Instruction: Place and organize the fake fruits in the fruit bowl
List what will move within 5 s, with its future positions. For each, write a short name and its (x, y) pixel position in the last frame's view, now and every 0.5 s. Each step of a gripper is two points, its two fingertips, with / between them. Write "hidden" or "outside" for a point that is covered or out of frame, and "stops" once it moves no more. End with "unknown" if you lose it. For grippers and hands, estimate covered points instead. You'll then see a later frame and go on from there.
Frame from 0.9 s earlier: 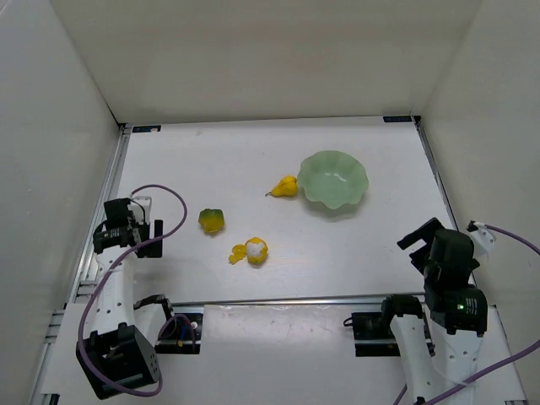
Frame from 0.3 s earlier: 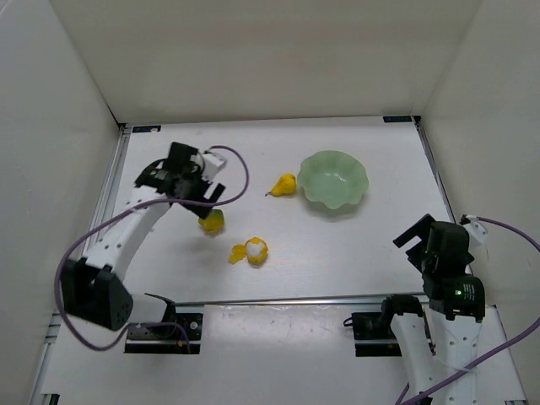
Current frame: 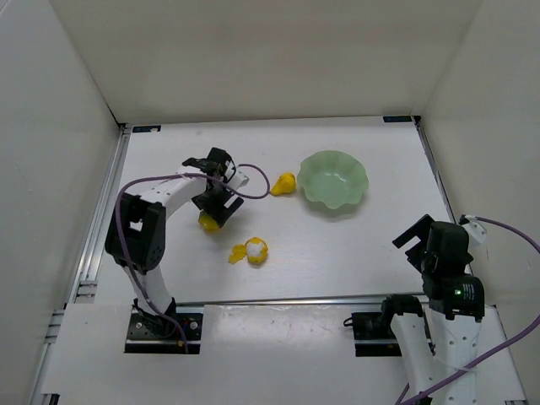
green and yellow fruit: (211, 220) (208, 221) hidden (332, 192) (328, 191) (324, 190) stops
partly peeled lemon: (251, 251) (251, 251) (251, 251) (251, 251) (251, 251) (251, 251) (277, 220) (305, 186) (325, 185) (343, 185) (343, 185)
yellow pear: (284, 186) (284, 186) (284, 186) (284, 186) (284, 186) (284, 186) (284, 186) (284, 186) (284, 186) (284, 186) (283, 172)
robot's left gripper: (203, 209)/(222, 225) (204, 216)/(215, 225) (274, 146)/(284, 158) (326, 157)/(338, 180) (241, 127)/(264, 145) (150, 177)/(178, 184) (148, 182)/(176, 187) (189, 170)/(214, 181) (256, 163)/(274, 181) (280, 172)/(294, 191) (279, 181)/(288, 194)
robot's right gripper: (403, 237)/(428, 261) (401, 237)/(426, 261) (394, 232)/(420, 254) (386, 228)/(414, 247) (304, 235)/(332, 229) (243, 251)/(263, 233) (250, 252)/(260, 243) (300, 185)/(317, 185) (338, 174)/(364, 181) (358, 150)/(385, 160) (364, 149)/(392, 160)

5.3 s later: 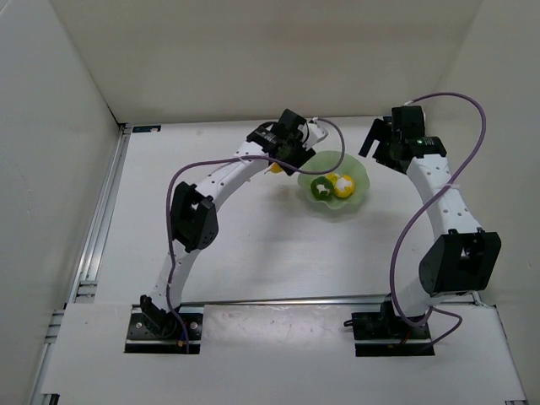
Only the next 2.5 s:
yellow pear: (282, 164) hidden (327, 167) stops
robot's left gripper: (284, 156)/(294, 170) (327, 142)/(341, 163) (304, 140)/(321, 163) (146, 175)/(175, 186) (105, 243)/(138, 240) (109, 249)/(141, 245)
robot's right gripper: (365, 154)/(392, 165) (392, 159)/(418, 177) (390, 167)/(416, 186) (385, 203)/(410, 222) (386, 220)/(411, 241) (385, 228)/(410, 248)

